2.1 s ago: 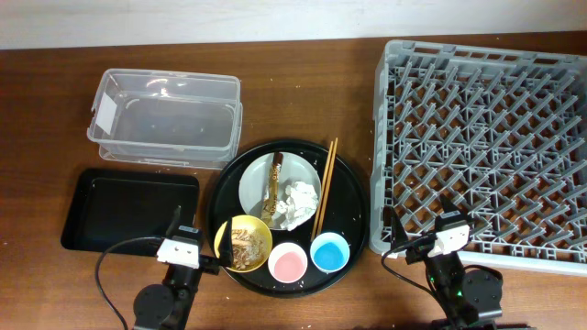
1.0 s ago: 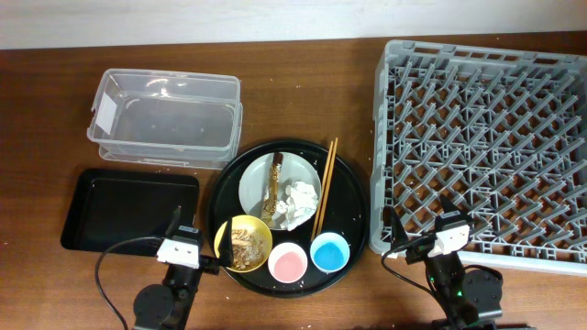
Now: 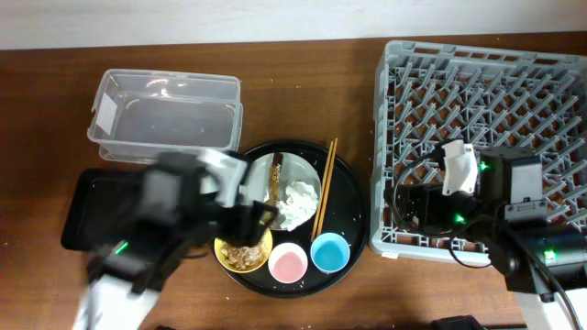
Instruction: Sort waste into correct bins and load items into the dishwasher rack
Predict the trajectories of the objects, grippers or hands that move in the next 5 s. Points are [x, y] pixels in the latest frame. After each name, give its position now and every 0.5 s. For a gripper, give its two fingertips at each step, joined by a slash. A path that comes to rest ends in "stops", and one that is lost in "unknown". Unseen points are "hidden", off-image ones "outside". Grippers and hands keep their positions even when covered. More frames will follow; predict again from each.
pink cup: [287, 263] [282, 264] [290, 264] [290, 245] [296, 165] [337, 170] [451, 176] [443, 185] [435, 194] stops
blue cup: [329, 252] [329, 252] [329, 252] [329, 252] [329, 252] [329, 252] [329, 252] [329, 254] [329, 255] [358, 193] [427, 184]
robot's left gripper: [237, 189]/[272, 204] [269, 260]/[290, 265] [267, 250]/[295, 256] [277, 259]/[277, 259] [282, 158]/[282, 158] [297, 167]/[297, 167] [259, 161]/[281, 160] [264, 201]/[294, 211] [320, 244]/[324, 247] [296, 167]/[296, 167] [299, 171]/[299, 171]
robot's right gripper: [386, 194]/[427, 190] [386, 204]/[427, 201] [386, 204]/[427, 202] [387, 208]/[427, 205] [350, 193]/[373, 168] [324, 187]/[327, 165] [450, 178]/[471, 190] [420, 176]/[461, 198] [431, 188]/[473, 205] [377, 198]/[401, 175] [316, 193]/[321, 172]

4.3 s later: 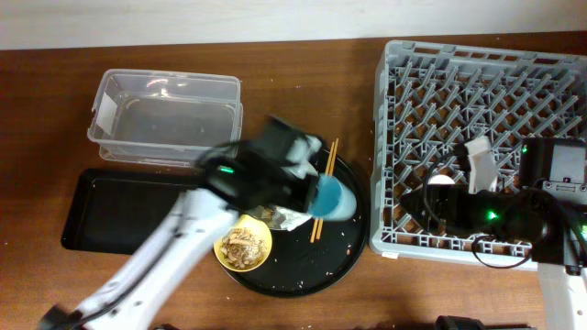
blue cup: [330, 197] [399, 188] [468, 178] [523, 190] [507, 207] stops
yellow bowl: [243, 243] [243, 243] [243, 243] [243, 243] [243, 243] [238, 239] [215, 221] [191, 203] [168, 185] [172, 188] [202, 199]
food scraps: [242, 247] [242, 247] [242, 247] [242, 247] [242, 247] [237, 244] [210, 228] [184, 212] [159, 201] [158, 208] [159, 209]
robot's left gripper: [320, 199]/[320, 199] [302, 172]/[302, 172] [289, 165]/[302, 168] [273, 159]/[291, 160] [280, 169]/[303, 172] [250, 250]/[282, 255] [267, 251]/[277, 252] [240, 223]/[240, 223] [170, 175]/[170, 175] [161, 175]/[161, 175] [192, 190]/[192, 190]
robot's right gripper: [402, 201]/[434, 200] [322, 204]/[333, 168] [357, 178]/[369, 165] [520, 188]/[538, 208] [507, 175]/[535, 210] [412, 176]/[450, 183] [412, 176]/[451, 183] [413, 178]/[451, 185] stops

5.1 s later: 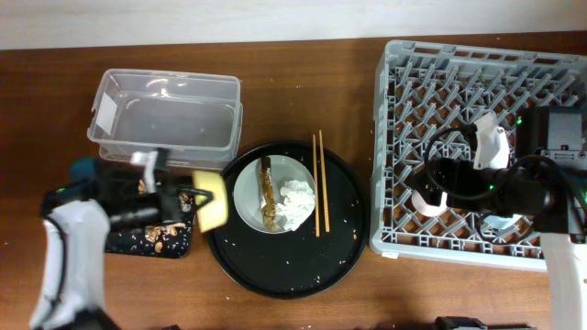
yellow bowl: [209, 201] [230, 219] [251, 238] [271, 257] stops
brown and gold wrapper: [268, 192] [268, 192] [268, 191] [269, 190] [237, 166] [206, 143] [187, 129] [187, 130] stops
crumpled white napkin: [294, 204] [294, 204] [294, 204] [294, 204] [294, 204] [294, 204] [293, 204] [270, 186] [221, 141] [202, 124] [202, 124]
robot's left gripper: [213, 196]/[213, 196] [288, 261]/[288, 261] [280, 262]/[304, 269] [254, 184]/[280, 186] [264, 166]/[264, 166] [183, 124]/[212, 108] [279, 185]/[309, 192] [257, 120]/[257, 120] [193, 128]/[237, 123] [261, 224]/[294, 231] [173, 221]/[233, 224]
robot's right gripper: [412, 181]/[451, 189] [412, 183]/[451, 191] [412, 183]/[451, 191] [412, 184]/[451, 191] [412, 183]/[451, 191] [412, 185]/[451, 192] [412, 186]/[451, 193] [412, 186]/[451, 194] [412, 186]/[451, 194] [411, 189]/[451, 197] [395, 197]/[438, 204]

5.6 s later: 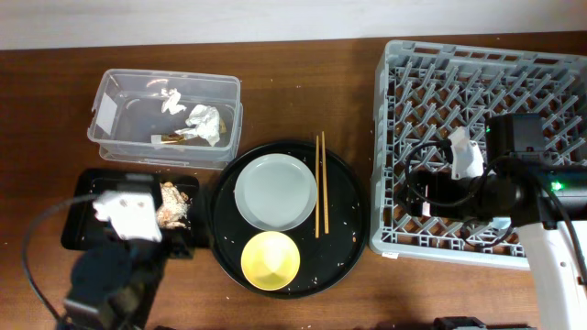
yellow bowl: [271, 261] [271, 261] [271, 261] [271, 261] [303, 213] hidden [451, 136] [432, 152] [427, 157] stops
grey plate: [276, 192] [276, 192] [276, 192] [276, 192] [276, 192] [276, 192] [276, 192] [276, 192] [265, 203] [252, 215] hidden
robot's left gripper: [143, 181]/[205, 184] [187, 224]/[234, 233] stops
robot's right gripper: [395, 197]/[438, 204] [395, 197]/[438, 204] [364, 189]/[400, 186] [289, 254]/[319, 250] [328, 216]/[328, 216] [504, 142]/[505, 142] [471, 146]/[472, 147] [350, 164]/[383, 158] [281, 223]/[309, 227] [300, 223]/[300, 223] [547, 134]/[547, 134]

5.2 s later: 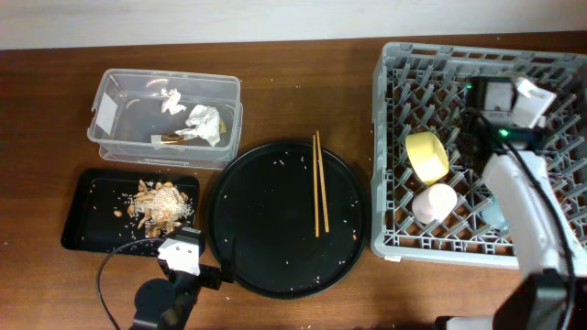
wooden chopstick: [316, 186] [316, 186] [293, 190] [240, 246] [240, 246] [240, 246] [298, 180] [398, 128] [396, 147] stops
wooden chopstick: [323, 182] [323, 182] [324, 182] [377, 136] [395, 150] stops
robot's right gripper: [536, 138]/[536, 139] [362, 157]/[398, 151] [324, 198]/[332, 198] [373, 154]/[374, 154] [328, 169]/[354, 164] [247, 254]/[260, 239] [302, 193]/[302, 192] [384, 136]/[406, 138] [377, 179]/[431, 166] [424, 207]/[478, 201] [399, 205]/[445, 197]

